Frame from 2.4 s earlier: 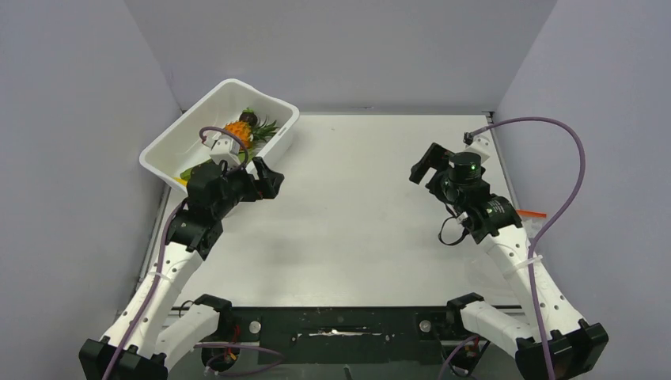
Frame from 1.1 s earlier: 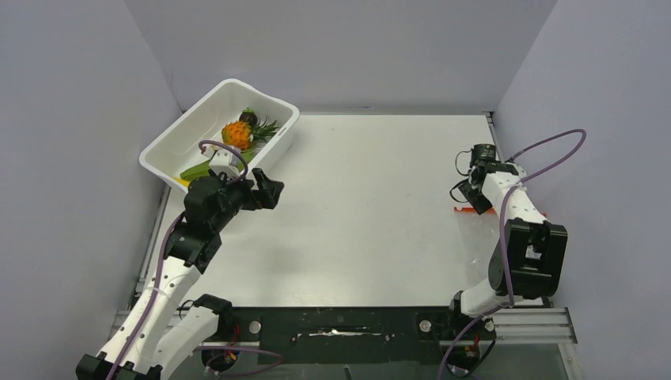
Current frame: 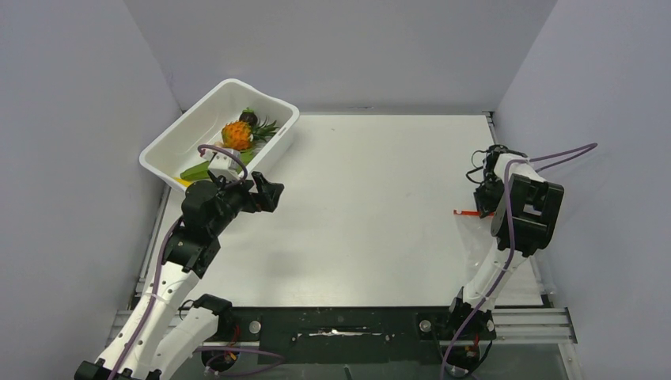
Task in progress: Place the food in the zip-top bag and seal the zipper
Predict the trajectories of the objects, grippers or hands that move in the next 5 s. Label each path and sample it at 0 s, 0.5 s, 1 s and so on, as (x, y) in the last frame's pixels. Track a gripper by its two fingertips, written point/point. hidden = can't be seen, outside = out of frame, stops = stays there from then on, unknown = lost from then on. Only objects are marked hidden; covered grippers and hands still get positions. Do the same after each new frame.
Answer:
clear zip-top bag with orange zipper: (504, 252) (487, 229) (460, 209) (404, 191) (359, 183) (339, 186) (334, 185) stops
robot's left gripper: (254, 181)/(281, 184) (254, 181)/(281, 184) (255, 183)/(282, 184) (280, 184)/(301, 182) (294, 184)/(307, 180) (303, 184)/(311, 179) (310, 183)/(311, 183) (310, 184)/(310, 184) stops
robot's right gripper: (481, 213)/(483, 216) (474, 209)/(474, 209) (434, 180)/(434, 180) (380, 175)/(380, 175) (340, 197)/(340, 197) (324, 206)/(324, 206) (321, 209)/(321, 209) (322, 207)/(327, 204) (319, 192)/(327, 189) (315, 194)/(322, 192) (328, 195)/(328, 195)

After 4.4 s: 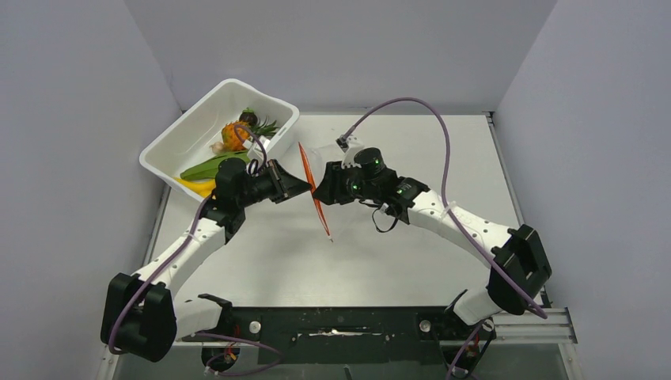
clear zip-top bag with orange zipper: (332, 188) (329, 186) (329, 179) (341, 169) (350, 169) (341, 174) (335, 175) (332, 173) (325, 174) (322, 179) (322, 180)
robot's left gripper: (311, 185)/(311, 185) (310, 186)/(310, 186) (300, 191)/(300, 191) (300, 192)/(300, 192) (303, 183)/(312, 182) (305, 176)/(315, 173) (306, 172)/(316, 170) (306, 171)/(306, 171) (307, 166)/(307, 166) stops
robot's right gripper: (316, 194)/(324, 192) (323, 195)/(324, 195) (350, 184)/(350, 184) (363, 172)/(363, 172) (347, 175)/(347, 175) (333, 183)/(333, 183) (331, 183)/(331, 183) (345, 171)/(345, 171) (328, 166)/(337, 166) (319, 172)/(330, 171) (314, 166)/(332, 164)

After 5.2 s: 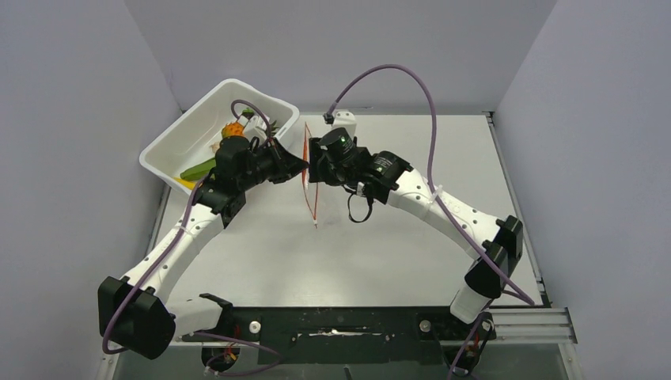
clear zip-top bag with orange zipper: (322, 180) (330, 169) (329, 174) (333, 180) (334, 180) (335, 179) (351, 176) (354, 176) (356, 175) stops
robot's left gripper: (307, 163)/(307, 163) (300, 163)/(300, 163) (301, 169)/(301, 169) (305, 173)/(305, 173) (305, 175)/(305, 175) (296, 180)/(304, 178) (256, 140)/(275, 139) (226, 126)/(248, 125) (226, 120)/(249, 132) (234, 116)/(252, 133) (239, 120)/(254, 139)
robot's right gripper: (313, 169)/(331, 168) (358, 161)/(364, 161) (345, 165)/(352, 164) (337, 168)/(348, 166) (342, 167)/(342, 167) (349, 169)/(349, 169) (364, 174)/(364, 174) (368, 169)/(368, 169) (366, 169)/(366, 169) (365, 162)/(365, 162) (365, 161)/(365, 161)

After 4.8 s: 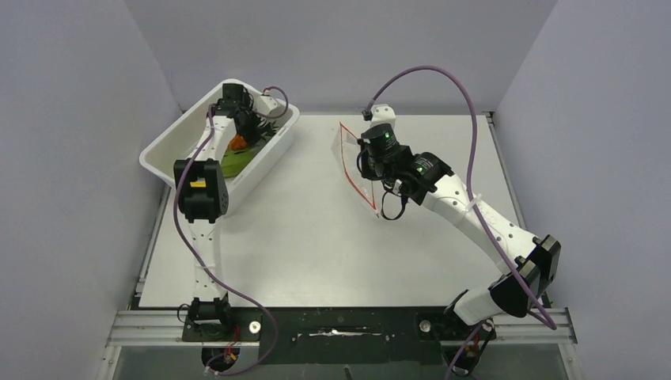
clear zip-top bag with orange zipper: (356, 170) (358, 171) (358, 173) (351, 172) (340, 175) (330, 172) (328, 174) (329, 175) (330, 175) (334, 178) (327, 173)
toy pineapple: (246, 133) (246, 133) (246, 132) (241, 124) (243, 120) (260, 120) (285, 124) (294, 133) (297, 144) (297, 147) (293, 140)
robot's left gripper: (240, 120)/(256, 139) (237, 121)/(250, 138) (234, 121)/(250, 136) (224, 111)/(246, 122) (226, 109)/(251, 114) (238, 112)/(261, 116) (272, 118)/(282, 125) (286, 131)/(291, 137) (284, 140)/(295, 143) (282, 144)/(294, 145) (279, 138)/(284, 140)
robot's right gripper: (365, 162)/(365, 162) (367, 164)/(367, 164) (367, 166)/(367, 166) (360, 168)/(360, 168) (348, 167)/(348, 167) (334, 162)/(334, 162) (325, 164)/(325, 164) (321, 159)/(321, 159) stops

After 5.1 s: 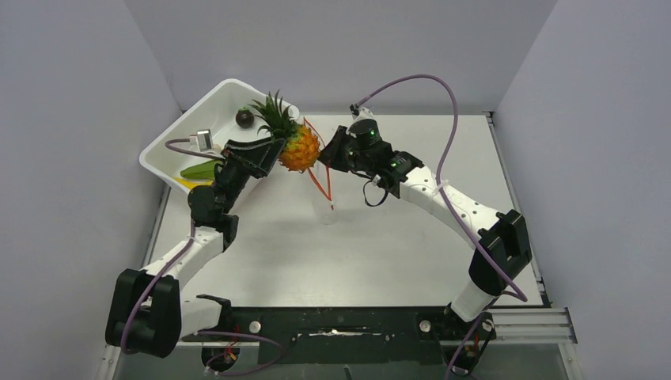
clear zip-top bag with orange zipper: (324, 171) (324, 171) (328, 178) (339, 182) (336, 191) (339, 191) (339, 188) (339, 192) (339, 195) (338, 196) (336, 188)
toy pineapple: (291, 138) (298, 140) (300, 148) (303, 152) (305, 160) (302, 167) (298, 166) (302, 169) (305, 172) (308, 175) (314, 176)
robot's left gripper: (280, 136)/(283, 139) (287, 135)/(288, 140) (284, 145)/(293, 149) (288, 147)/(305, 150) (288, 157)/(308, 158) (286, 168)/(301, 161) (284, 166)/(293, 158) (286, 172)/(300, 169) (290, 171)/(306, 169) (293, 173)/(310, 171) (295, 167)/(314, 164)

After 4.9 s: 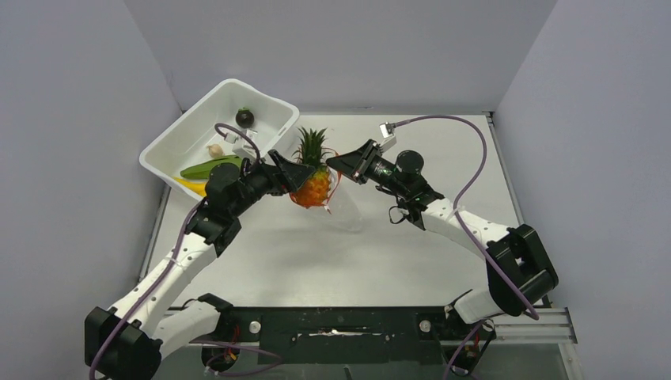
clear zip-top bag with orange zipper: (333, 192) (348, 166) (353, 164) (353, 160) (351, 155) (350, 156) (349, 158) (349, 158) (347, 158) stops
toy pineapple: (311, 175) (329, 183) (334, 179) (332, 176) (329, 172) (328, 172) (326, 173) (326, 173) (325, 175) stops
robot's left gripper: (296, 169)/(313, 167) (296, 166)/(315, 162) (277, 174)/(288, 171) (294, 201)/(296, 199) (308, 196)/(310, 194) (316, 198)/(317, 196) stops
robot's right gripper: (329, 161)/(329, 161) (331, 161)/(331, 161) (338, 157)/(338, 157) (339, 150)/(339, 150) (335, 148)/(335, 148) (332, 149)/(332, 149) (331, 150)/(331, 150) (331, 150)/(331, 150) (329, 151)/(329, 151) stops

